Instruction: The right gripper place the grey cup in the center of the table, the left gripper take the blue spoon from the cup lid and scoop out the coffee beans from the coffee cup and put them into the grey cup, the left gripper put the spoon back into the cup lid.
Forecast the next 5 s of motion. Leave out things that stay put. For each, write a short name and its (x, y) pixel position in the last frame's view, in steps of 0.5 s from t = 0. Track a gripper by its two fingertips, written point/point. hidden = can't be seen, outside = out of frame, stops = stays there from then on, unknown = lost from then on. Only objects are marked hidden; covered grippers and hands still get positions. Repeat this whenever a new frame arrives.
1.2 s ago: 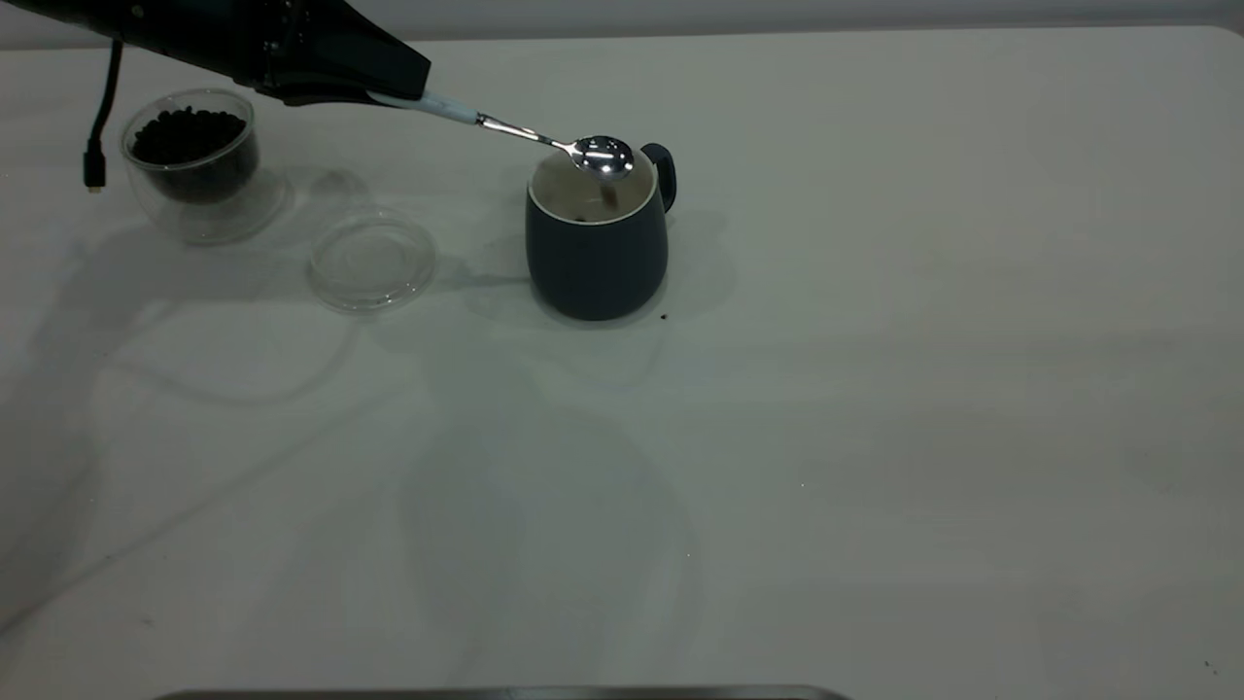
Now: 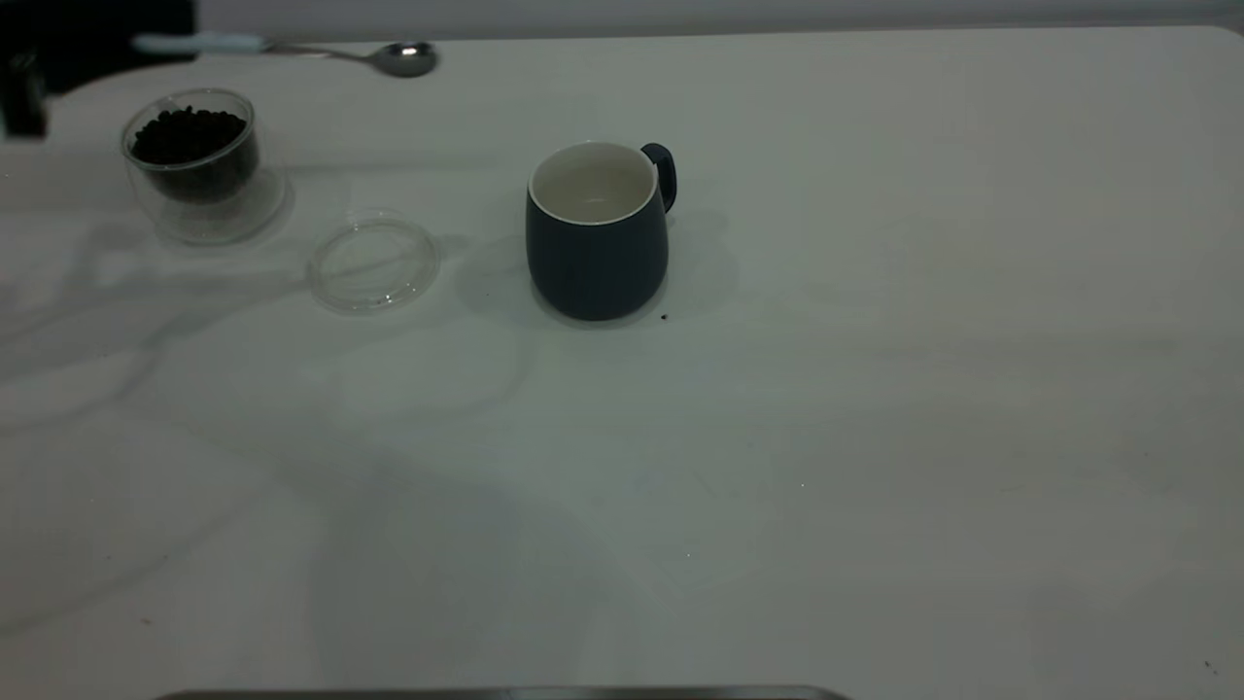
blue-handled metal spoon: (288, 51) (222, 191) (207, 216) (279, 240) (319, 260) (340, 278) stops
robot's left gripper: (202, 74)/(201, 55) (129, 261)/(134, 245) (118, 219)/(122, 204) (231, 275)/(235, 260) (270, 298)/(276, 284) (267, 311)/(282, 286) (244, 317)/(283, 281) outside outside outside outside

